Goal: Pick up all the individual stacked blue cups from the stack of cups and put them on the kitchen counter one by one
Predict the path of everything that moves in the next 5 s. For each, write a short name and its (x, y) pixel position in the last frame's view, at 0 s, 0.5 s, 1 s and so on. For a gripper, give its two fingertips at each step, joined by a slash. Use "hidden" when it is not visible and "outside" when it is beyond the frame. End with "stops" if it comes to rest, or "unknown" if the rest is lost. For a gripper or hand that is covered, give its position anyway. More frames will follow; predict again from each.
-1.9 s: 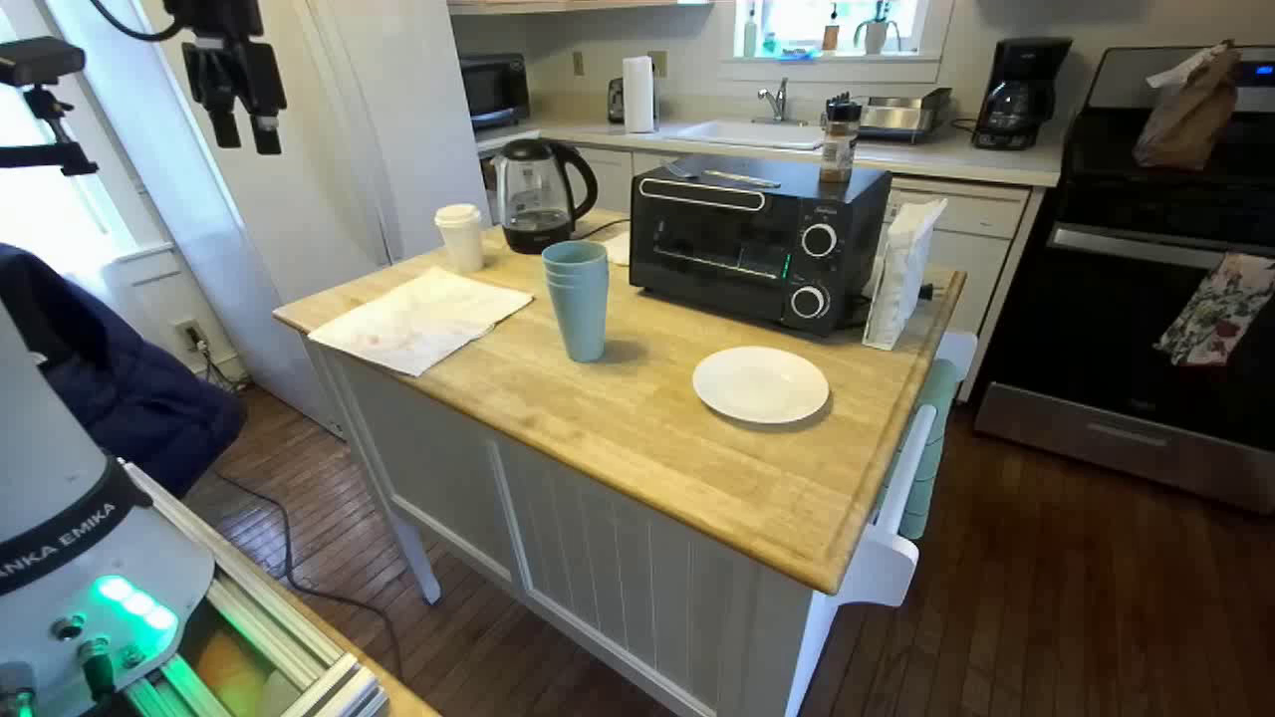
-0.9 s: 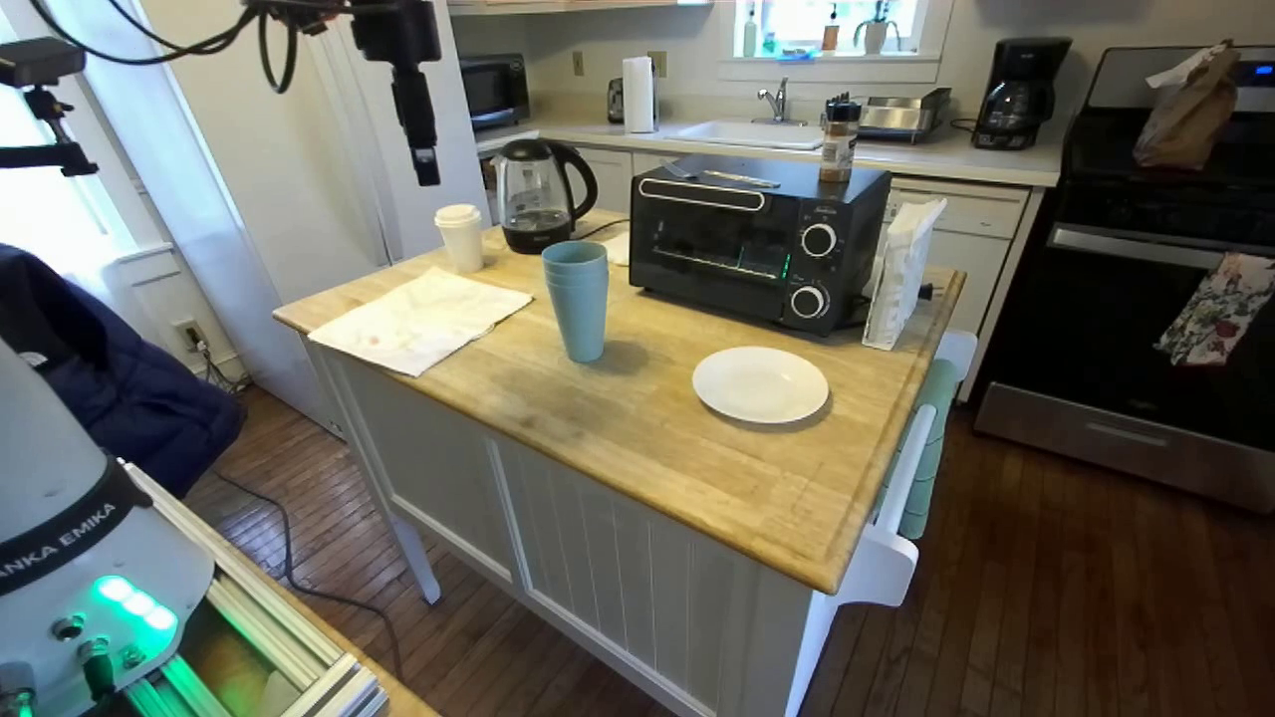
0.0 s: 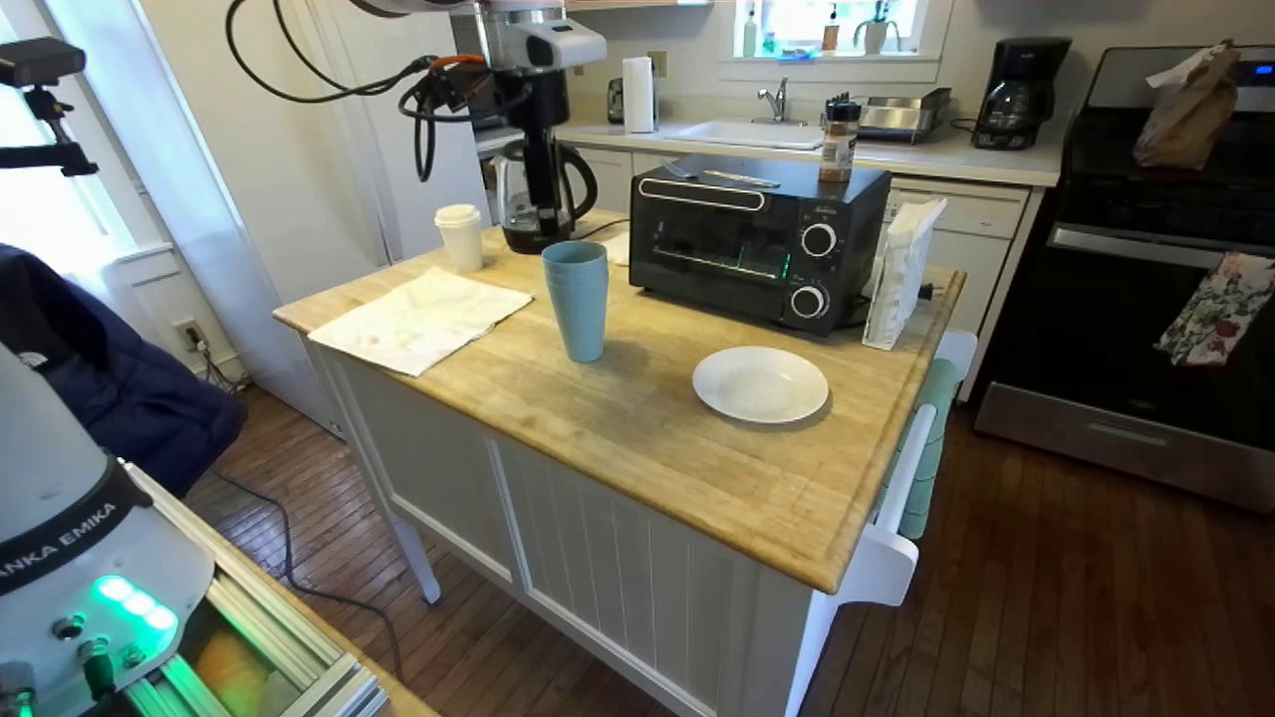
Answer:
blue cup: (578, 293) (578, 293) (578, 293) (578, 293) (578, 293) (578, 292) (588, 283) (588, 270) (590, 232) (585, 193) (554, 169)
gripper: (552, 235)/(555, 210) (573, 254)/(573, 230) (584, 270)/(584, 252) (590, 275)/(589, 265) (589, 277)/(587, 262) (587, 273)/(587, 271) (591, 261)/(591, 260) (591, 249)/(591, 248) (594, 213)/(593, 212) (590, 167)/(590, 165) (556, 137)/(556, 136)

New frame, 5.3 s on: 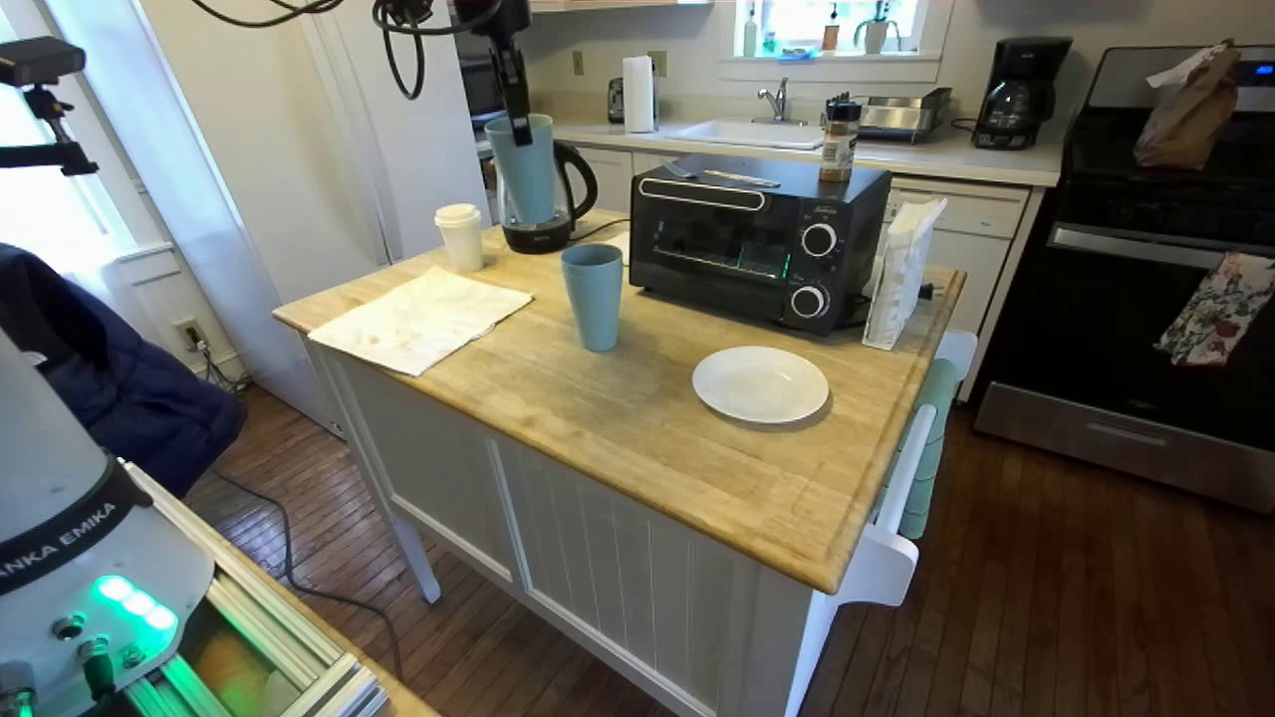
blue cup: (526, 169) (497, 228) (506, 275) (518, 289) stops
gripper: (527, 144)/(526, 143) (496, 207)/(496, 206) (505, 254)/(505, 253) (517, 271)/(517, 269) (522, 281)/(522, 279) (524, 271)/(526, 254) (540, 226)/(544, 195) (567, 249)/(570, 223) (581, 271)/(583, 246) (593, 279)/(595, 257) (599, 277)/(599, 269)

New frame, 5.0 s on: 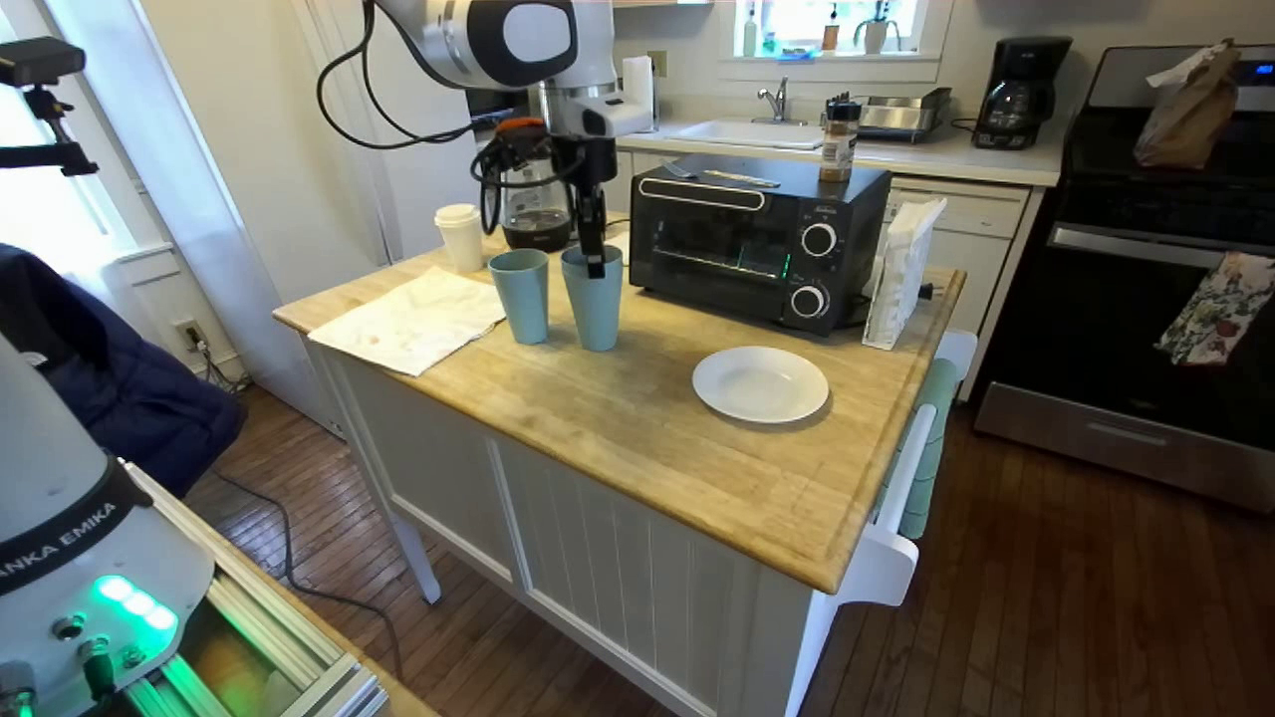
blue cup: (594, 293) (598, 291) (602, 287) (601, 278) (599, 270) (597, 275) (600, 273) (604, 266) (609, 234) (607, 196) (582, 200)
gripper: (599, 277)/(599, 269) (602, 270)/(602, 269) (602, 263)/(602, 262) (603, 242)/(603, 241) (599, 248)/(599, 247) (594, 253)/(594, 252) (598, 250)/(599, 249) (597, 244)/(598, 243) (601, 219)/(601, 218) (599, 164)/(599, 163) (572, 158)/(573, 156)

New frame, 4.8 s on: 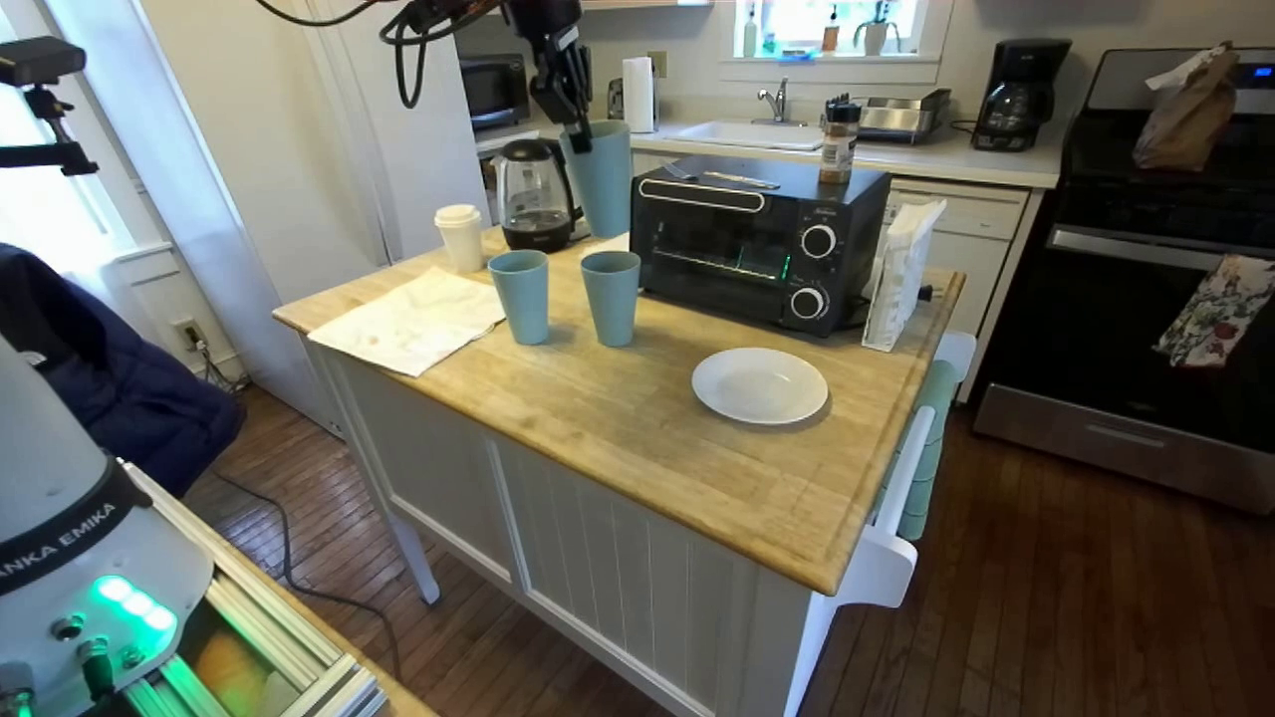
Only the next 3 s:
blue cup: (600, 179) (557, 232) (536, 296) (547, 327) (557, 338) stops
gripper: (586, 150)/(587, 149) (541, 193)/(542, 192) (522, 273)/(523, 272) (532, 307)/(534, 305) (542, 320)/(544, 318) (540, 305)/(560, 283) (535, 236)/(551, 202)

